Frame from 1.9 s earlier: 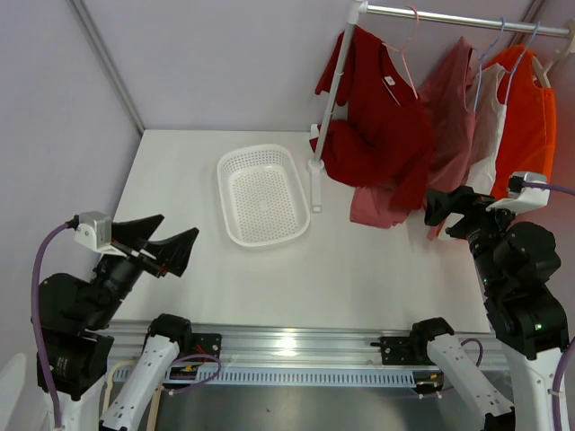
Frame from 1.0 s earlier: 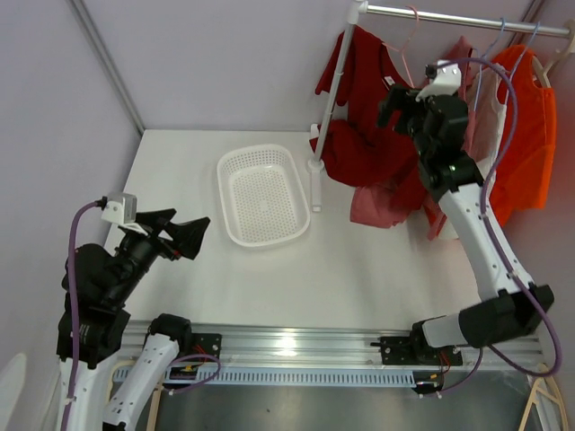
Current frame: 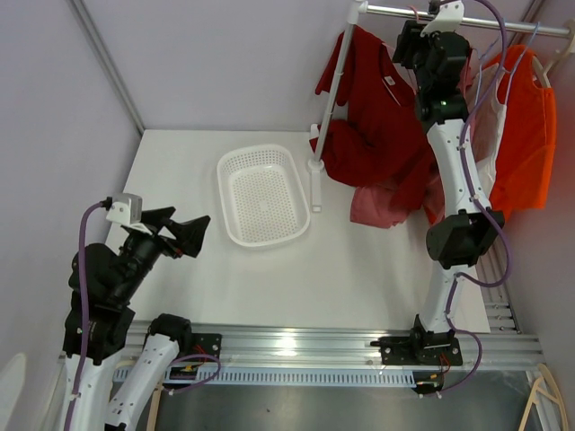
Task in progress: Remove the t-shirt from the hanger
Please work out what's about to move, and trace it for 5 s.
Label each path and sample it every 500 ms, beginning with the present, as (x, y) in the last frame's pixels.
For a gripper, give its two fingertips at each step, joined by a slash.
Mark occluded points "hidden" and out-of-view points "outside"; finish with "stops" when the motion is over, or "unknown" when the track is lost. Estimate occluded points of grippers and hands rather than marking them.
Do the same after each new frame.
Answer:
dark red t-shirt: (377, 126) (383, 124) (384, 127) (386, 122) (382, 131) (381, 127) (384, 127) (380, 129) (378, 128) (375, 163) (364, 183)
pink wire hanger: (397, 64) (403, 61) (405, 65) (409, 58) (397, 66) (399, 64) (402, 65) (402, 66) (414, 60) (424, 90) (407, 116)
robot's left gripper: (175, 207)/(208, 214) (174, 207)/(207, 214) (174, 207)/(207, 214) (174, 208)/(207, 214) (173, 208)/(206, 216) (173, 209)/(206, 216) (173, 209)/(206, 216) (174, 210)/(207, 217) (175, 209)/(208, 216) (198, 206)/(227, 219) (268, 215)/(291, 246)
robot's right gripper: (398, 37)/(421, 38) (406, 35)/(409, 34) (407, 37)/(407, 37) (412, 28)/(412, 28) (402, 37)/(402, 37) (394, 44)/(410, 43) (403, 48)/(405, 48) (403, 48)/(403, 48) (416, 38)/(416, 38) (430, 81)/(430, 81) (399, 125)/(399, 125)

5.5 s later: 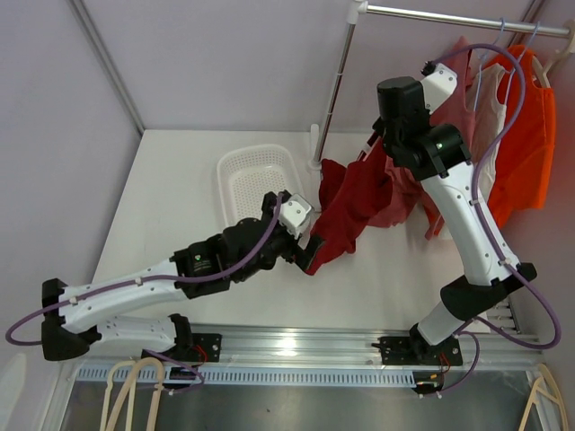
dark red t-shirt: (351, 204) (350, 203) (347, 205) (341, 218) (342, 209) (336, 156) (270, 149) (264, 146) (272, 186) (279, 195) (279, 195)
pink wire hanger: (390, 144) (394, 138) (399, 131) (408, 129) (417, 155) (428, 137) (410, 99) (405, 77) (403, 66) (393, 64) (386, 75)
robot's left gripper: (296, 213)/(324, 239) (327, 212)/(334, 218) (313, 238)/(313, 238) (321, 277)/(321, 277) (339, 207)/(339, 207) (327, 77)/(327, 77) (234, 30)/(234, 30) (232, 26)/(232, 26) (241, 156)/(241, 156) (260, 203)/(273, 195) (251, 167)/(278, 156)
robot's right gripper: (392, 119)/(392, 119) (392, 118)/(392, 118) (409, 114)/(409, 114) (401, 115)/(401, 115) (433, 123)/(433, 123) (432, 90)/(432, 90) (412, 56)/(412, 56) (405, 35)/(405, 35) (400, 23)/(400, 23) (387, 25)/(387, 25) (380, 38)/(382, 38)

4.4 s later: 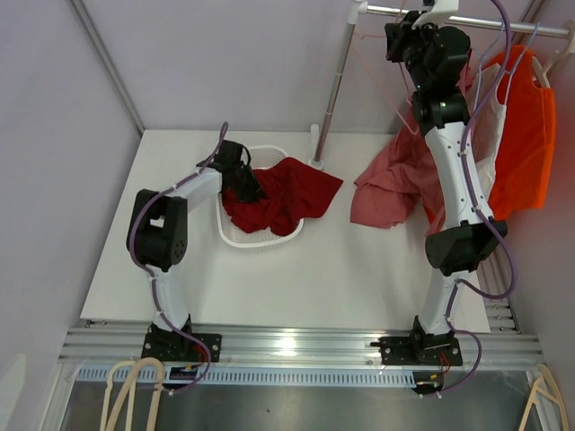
pink wire hanger: (394, 62) (386, 74) stops
robot's left gripper: (263, 200)/(267, 198) (251, 176)/(277, 165) (246, 149)/(278, 142) (254, 141)/(288, 138) (272, 138)/(306, 140) (283, 133)/(318, 137) (286, 129)/(320, 133) (289, 131)/(324, 136) (295, 125)/(330, 130) stops
robot's right gripper: (388, 25)/(388, 25) (381, 35)/(383, 35) (385, 47)/(391, 47) (453, 37)/(467, 38) (476, 47)/(489, 51) (467, 59)/(482, 64) (466, 65)/(483, 71) (477, 58)/(496, 65) (475, 63)/(492, 68) (477, 56)/(481, 58) (475, 54)/(475, 54)

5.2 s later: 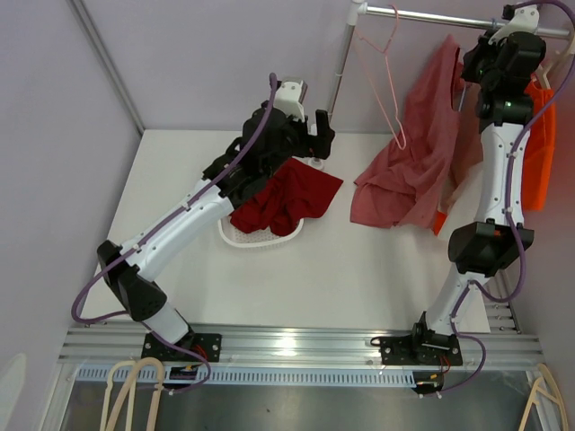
pink t-shirt: (418, 151) (408, 157) (397, 179) (387, 198) (388, 204) (383, 217) (371, 246) (367, 231) (355, 228) (311, 162) (277, 137)
blue wire hanger: (464, 84) (453, 91) (446, 123) (439, 143) (434, 148) (429, 153) (426, 164) (431, 163) (435, 133) (432, 105) (425, 91)
white t-shirt: (470, 157) (467, 157) (463, 156) (460, 155) (459, 155) (457, 156) (454, 158) stops
robot's left gripper: (299, 126)/(334, 133) (301, 138)/(338, 154) (335, 199)/(358, 236) (352, 229)/(369, 268) (375, 243)/(383, 262) (373, 268)/(373, 268) (367, 304)/(367, 304) (369, 214)/(369, 214) (352, 162)/(352, 162) (300, 49)/(300, 49) (231, 10)/(231, 10)
robot's right gripper: (467, 55)/(467, 55) (469, 57)/(469, 57) (453, 102)/(453, 102) (457, 115)/(457, 115) (441, 119)/(441, 119) (446, 117)/(446, 117) (439, 117)/(439, 117) (459, 125)/(459, 125) (451, 90)/(451, 90) (439, 63)/(439, 63) (431, 52)/(431, 52)

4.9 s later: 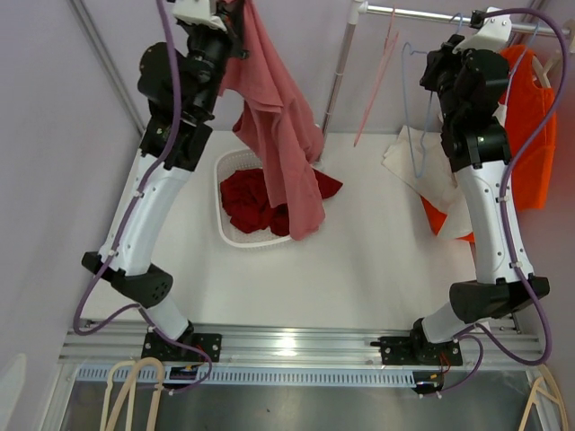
pink t-shirt: (279, 120) (270, 185) (272, 198) stops
blue wire hanger: (426, 92) (424, 88) (426, 81) (423, 76) (418, 71) (415, 72) (413, 75) stops
robot's left gripper: outside (253, 97)/(253, 97) (266, 184)/(266, 184) (264, 200)/(289, 193) (239, 165)/(267, 161) (237, 159)/(267, 158) (237, 162)/(267, 162) (242, 164)/(272, 165) (243, 163)/(274, 166) (244, 164)/(275, 168) (244, 167)/(275, 171)
robot's right gripper: (432, 54)/(432, 54) (430, 50)/(430, 50) (431, 43)/(431, 43) (429, 40)/(429, 40) (423, 35)/(423, 35) (420, 29)/(420, 29) (414, 36)/(414, 36) (413, 44)/(435, 46) (485, 39)/(518, 51) (497, 72)/(524, 82) (508, 77)/(528, 85)

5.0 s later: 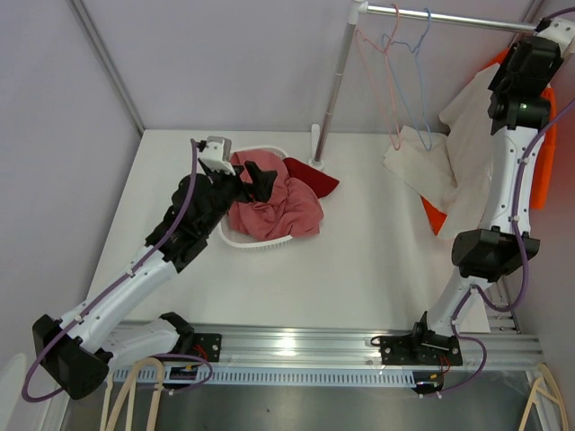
white t-shirt: (452, 159) (452, 159) (444, 150) (436, 150) (433, 149) (424, 163) (402, 178) (410, 166) (409, 166) (400, 181) (383, 206)
light blue wire hanger: hidden hidden hidden hidden (469, 83) (459, 111) (438, 134) (439, 133) (439, 134) (435, 135) (433, 143)
robot's left gripper: (244, 167)/(275, 172) (244, 168)/(275, 173) (245, 168)/(276, 173) (246, 167)/(277, 172) (259, 173)/(290, 182) (285, 189)/(315, 211) (348, 232)/(368, 270) (366, 224)/(391, 256) (371, 217)/(373, 218) (361, 234)/(361, 234) (329, 267)/(329, 267)
robot's right gripper: (508, 78)/(528, 86) (509, 71)/(513, 73) (506, 67)/(506, 67) (479, 57)/(479, 57) (484, 54)/(484, 54) (472, 93)/(472, 93) (446, 116)/(446, 116) (452, 115)/(452, 115) (450, 115)/(450, 115) (445, 112)/(445, 112) (448, 118)/(448, 118)

